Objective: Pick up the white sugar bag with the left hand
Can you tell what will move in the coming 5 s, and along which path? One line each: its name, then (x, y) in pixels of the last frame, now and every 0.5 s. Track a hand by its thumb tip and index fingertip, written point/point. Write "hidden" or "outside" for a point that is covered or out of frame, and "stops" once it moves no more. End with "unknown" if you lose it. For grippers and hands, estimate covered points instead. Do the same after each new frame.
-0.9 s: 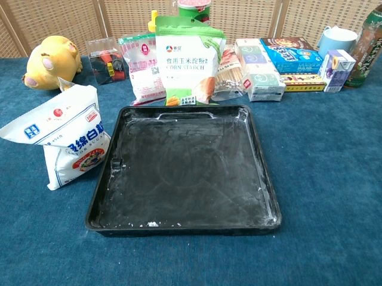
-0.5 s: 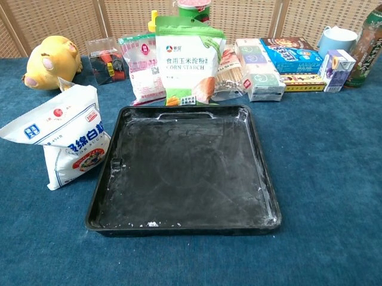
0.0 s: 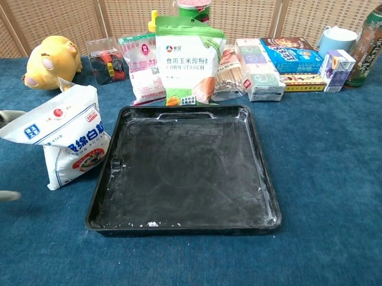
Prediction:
white sugar bag: (67, 133) (67, 133) (72, 134) (66, 119) (58, 89) (100, 90) (143, 114) (138, 120) (128, 100) (81, 92) (80, 123)
left five-fingered robot hand: (19, 195)/(30, 116) (69, 188)/(67, 119) (87, 170)/(82, 121) (82, 150)/(76, 102) (51, 119)/(69, 65) (78, 102)/(119, 63) (127, 104)/(175, 94) (123, 109)/(172, 99) (104, 104)/(146, 71) (78, 114)/(87, 68) (57, 138)/(65, 70)

